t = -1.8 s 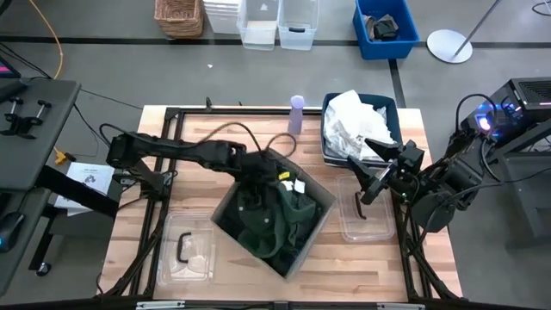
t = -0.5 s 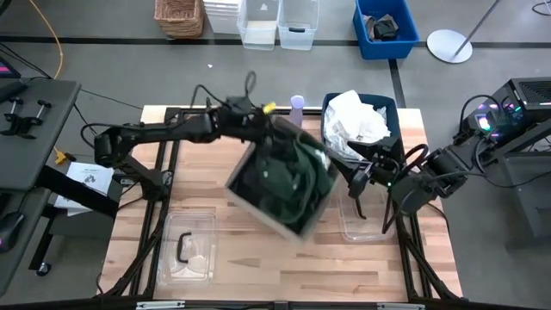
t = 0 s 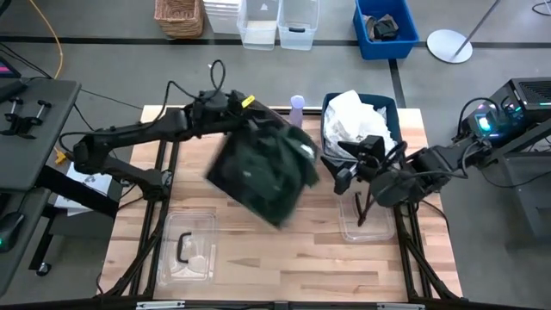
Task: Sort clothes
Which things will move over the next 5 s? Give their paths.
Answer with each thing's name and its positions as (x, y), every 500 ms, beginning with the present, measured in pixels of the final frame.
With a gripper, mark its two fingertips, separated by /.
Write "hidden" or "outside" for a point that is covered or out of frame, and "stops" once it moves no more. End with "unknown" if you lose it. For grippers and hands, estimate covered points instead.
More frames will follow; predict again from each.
gray fabric bin: (263, 166) (261, 169) (259, 172) (246, 178) (239, 181) (243, 177) (250, 171) (254, 163) (256, 160) (256, 160) (246, 157)
dark green garment: (274, 169) (271, 177) (268, 184) (259, 199) (255, 206) (257, 200) (264, 187) (259, 174) (258, 169) (258, 169) (248, 166)
black garment: (250, 172) (247, 174) (245, 176) (234, 174) (232, 174) (234, 172) (238, 170) (246, 160) (249, 157) (249, 157) (240, 154)
left gripper: (277, 121)/(275, 125) (269, 117)/(268, 120) (261, 113)/(260, 115) (243, 100)/(242, 106) (240, 97)/(240, 106) (251, 103)/(248, 108) (244, 104)/(239, 111) (247, 122)/(241, 134) (236, 155)/(241, 176) (240, 185)/(257, 210) (234, 183)/(257, 208)
right gripper: (321, 158)/(337, 143) (284, 167)/(295, 152) (247, 177)/(252, 162) (229, 189)/(232, 174) (227, 191)/(230, 177) (233, 187)/(236, 174) (250, 177)/(255, 161) (279, 160)/(287, 134) (310, 157)/(322, 132) (311, 167)/(325, 148) (292, 171)/(304, 158)

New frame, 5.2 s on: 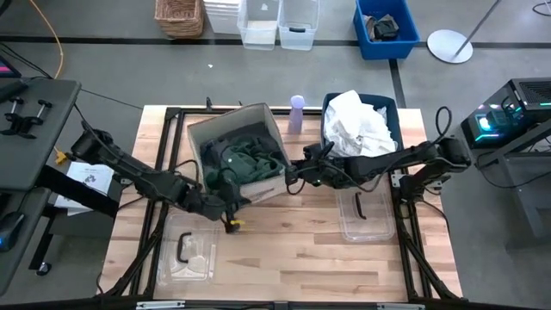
gray fabric bin: (239, 155) (236, 137) (229, 144) (229, 139) (231, 133) stops
dark green garment: (242, 164) (235, 144) (231, 152) (229, 145) (230, 139) stops
black garment: (234, 152) (238, 130) (228, 135) (230, 131) (233, 124) stops
left gripper: (226, 176)/(251, 201) (211, 151)/(240, 174) (209, 164)/(235, 190) (205, 156)/(230, 175) (197, 136)/(223, 156) (198, 150)/(215, 170) (200, 160)/(219, 184) (201, 162)/(222, 188) stops
right gripper: (284, 171)/(295, 159) (296, 168)/(317, 156) (311, 194)/(336, 183) (322, 197)/(347, 190) (324, 192)/(349, 187) (323, 190)/(350, 185) (321, 188)/(348, 179) (325, 193)/(348, 182) (330, 190)/(350, 179) (337, 178)/(355, 169) (336, 178)/(354, 171)

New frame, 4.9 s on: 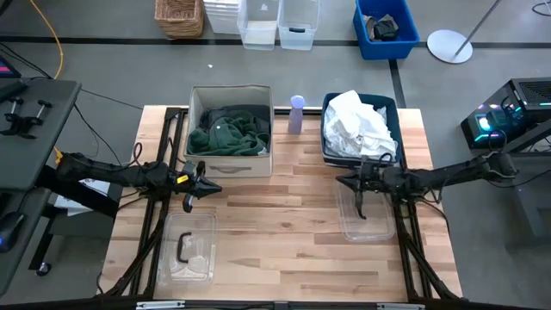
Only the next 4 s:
left gripper: (201, 163)/(223, 189) (201, 163)/(223, 189) (201, 163)/(223, 189) (201, 163)/(223, 189) (197, 158)/(217, 182) (194, 155)/(213, 177) stops
right gripper: (335, 177)/(354, 171) (338, 181)/(356, 171) (345, 173)/(361, 166) stops

